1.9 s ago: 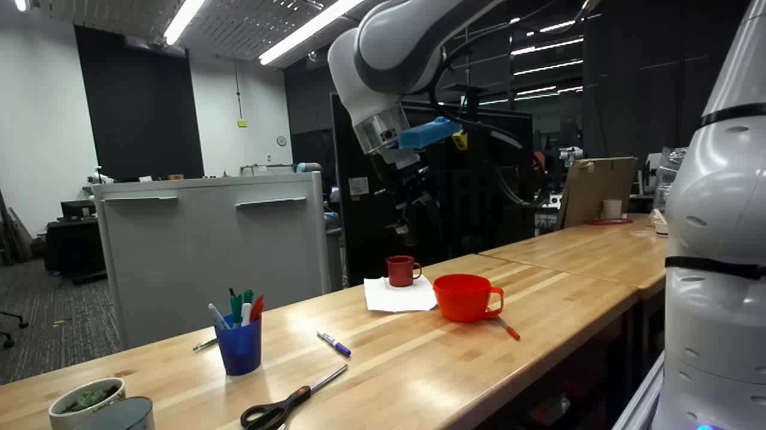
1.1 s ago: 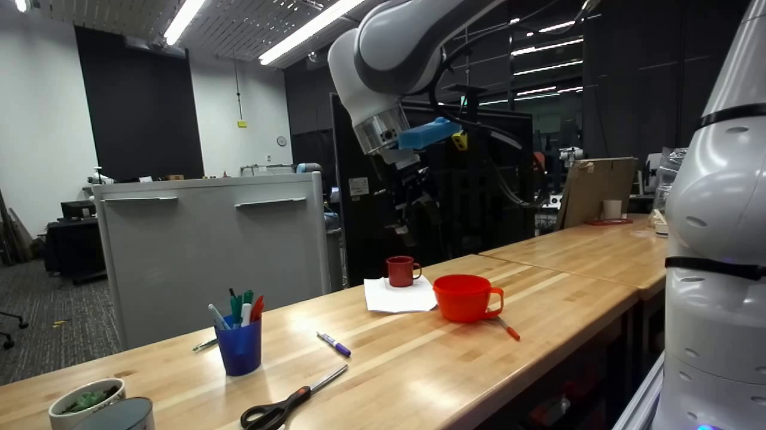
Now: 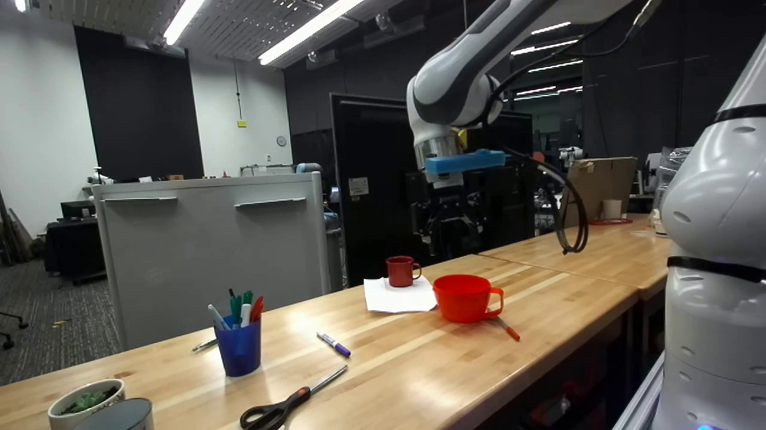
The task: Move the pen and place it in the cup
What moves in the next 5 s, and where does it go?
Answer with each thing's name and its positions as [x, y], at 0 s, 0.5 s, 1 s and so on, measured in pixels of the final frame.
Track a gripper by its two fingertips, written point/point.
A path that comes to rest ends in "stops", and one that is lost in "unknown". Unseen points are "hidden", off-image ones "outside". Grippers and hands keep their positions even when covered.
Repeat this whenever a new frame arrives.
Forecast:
gripper: [474, 248]/[435, 256] [490, 278]/[445, 278] [480, 275]/[435, 272] [482, 271]/[439, 269] [512, 273]/[473, 276] [536, 268]/[501, 274] [537, 271]/[502, 277] [549, 288]/[514, 295] [542, 307]/[503, 308] [514, 312]/[477, 309] [508, 326]/[471, 323]

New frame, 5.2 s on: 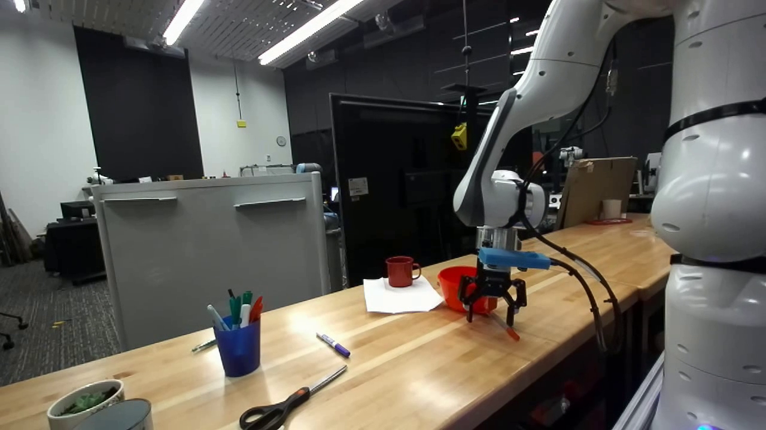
red and white pen: [504, 325] [498, 325] [493, 326] [488, 326] [486, 327] [471, 325] [443, 325] [408, 330] [379, 334] stops
thin green pencil: hidden hidden hidden hidden hidden [498, 284] [502, 284] [511, 283] [518, 283] [525, 283] [530, 282]
gripper: [507, 326]/[471, 323] [499, 325]/[474, 323] [487, 325]/[483, 325] [485, 326]/[482, 326] [485, 329]/[482, 329] [472, 324]/[469, 325] [445, 328]/[442, 329] [408, 333]/[405, 336] [377, 334]/[373, 337] [377, 340]/[373, 343] [377, 340]/[373, 343]

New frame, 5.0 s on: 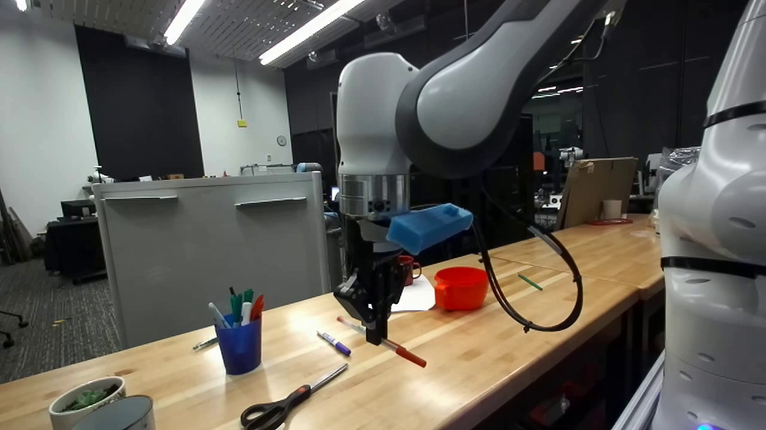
red and white pen: [379, 340] [372, 337] [335, 321] [295, 304] [256, 287] [272, 275] [288, 264] [293, 254] [295, 251] [297, 243] [276, 235]
gripper: [377, 340]/[373, 343] [371, 338]/[367, 341] [339, 326]/[335, 329] [286, 294]/[282, 297] [257, 288]/[253, 291] [257, 289]/[253, 291] [286, 268]/[284, 270] [296, 248]/[295, 251] [296, 250]/[296, 253] [299, 244]/[299, 247] [277, 233]/[280, 236]

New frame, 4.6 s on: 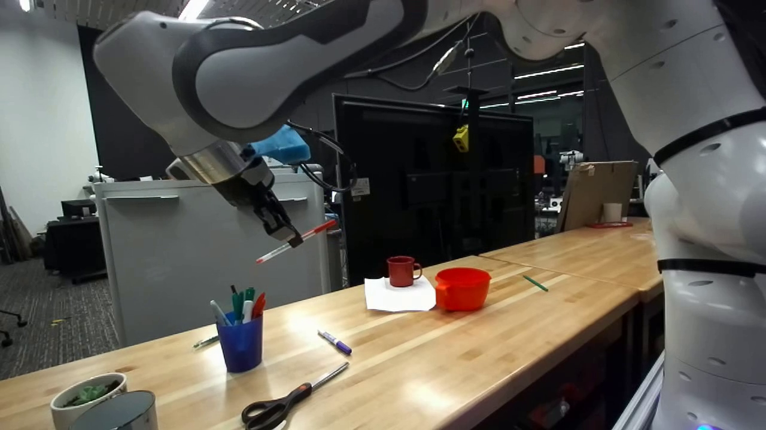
red and white pen: [297, 241] [271, 233] [263, 240] [260, 254] [261, 273] [258, 286] [254, 295] [256, 292] [258, 302] [259, 312] [261, 317]
gripper: [297, 241]/[298, 244] [272, 232]/[275, 235] [255, 233]/[259, 235] [261, 246]/[265, 247] [264, 259]/[268, 261] [260, 277]/[264, 278] [254, 284]/[258, 285] [262, 278]/[265, 280] [264, 288]/[267, 289] [262, 295]/[266, 297] [258, 299]/[265, 302]

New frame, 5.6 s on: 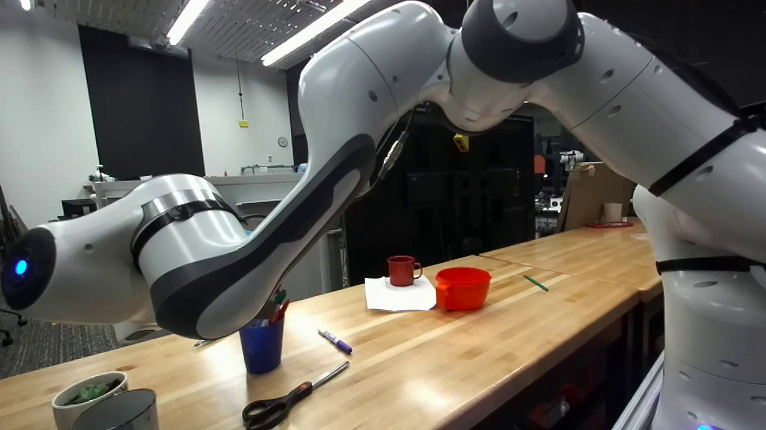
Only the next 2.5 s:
gripper: [242, 294]/[273, 306] [229, 291]/[266, 306] [223, 252]/[251, 270] [268, 209]/[279, 220] [301, 201]/[299, 205] [322, 192]/[308, 198]

